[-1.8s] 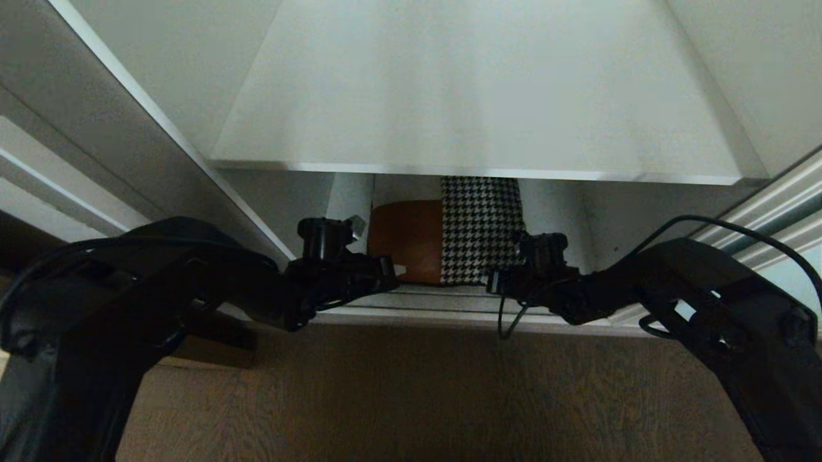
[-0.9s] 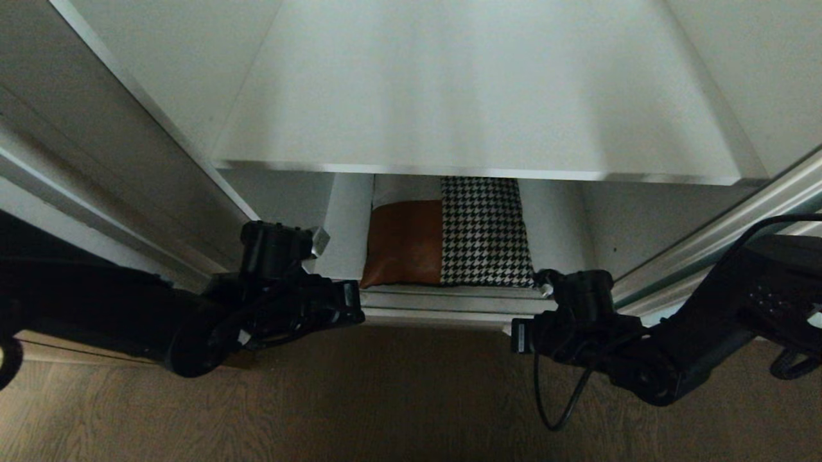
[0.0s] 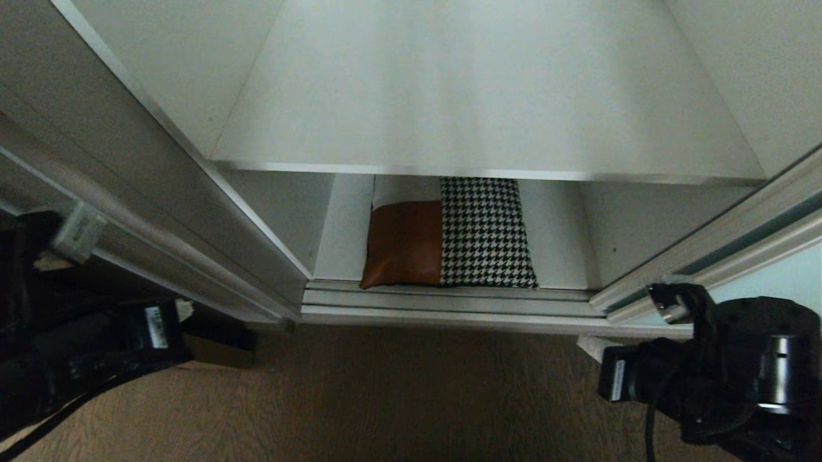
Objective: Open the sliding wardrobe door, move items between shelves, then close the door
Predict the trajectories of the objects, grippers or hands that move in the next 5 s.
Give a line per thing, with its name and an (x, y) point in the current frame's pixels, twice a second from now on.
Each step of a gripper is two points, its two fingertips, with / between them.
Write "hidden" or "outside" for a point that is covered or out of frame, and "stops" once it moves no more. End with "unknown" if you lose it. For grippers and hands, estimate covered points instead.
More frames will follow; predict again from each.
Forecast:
robot's left gripper: (186, 302)/(187, 302) (34, 372)/(36, 372) outside outside outside stops
robot's right gripper: (587, 334)/(589, 334) (670, 353)/(671, 353) (760, 375)/(761, 375) (808, 395)/(809, 395) (821, 427)/(821, 427) outside outside outside outside stops

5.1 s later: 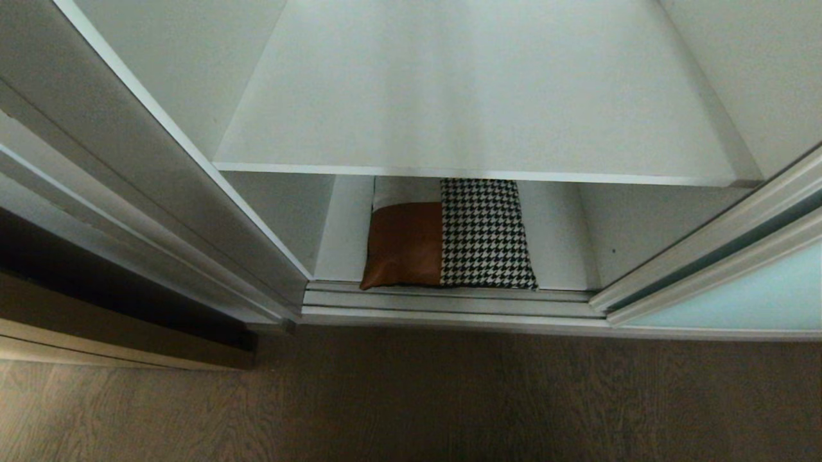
light blue sliding wardrobe door: (760, 290) (760, 290) (760, 290) (760, 289) (758, 279) (756, 269) (754, 260) stops

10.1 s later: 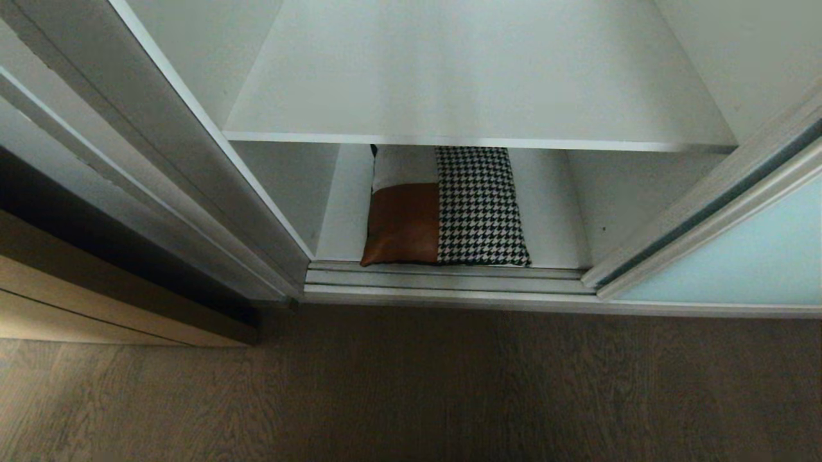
light blue sliding wardrobe door: (749, 250) (733, 224) (685, 164) (591, 146) (550, 139) (513, 133) (505, 132) (503, 132) (497, 132) (484, 131) (484, 131)
robot's right gripper: outside (761, 125)/(762, 125) (649, 159)/(651, 158) (769, 124)/(771, 124) outside outside outside outside outside outside outside

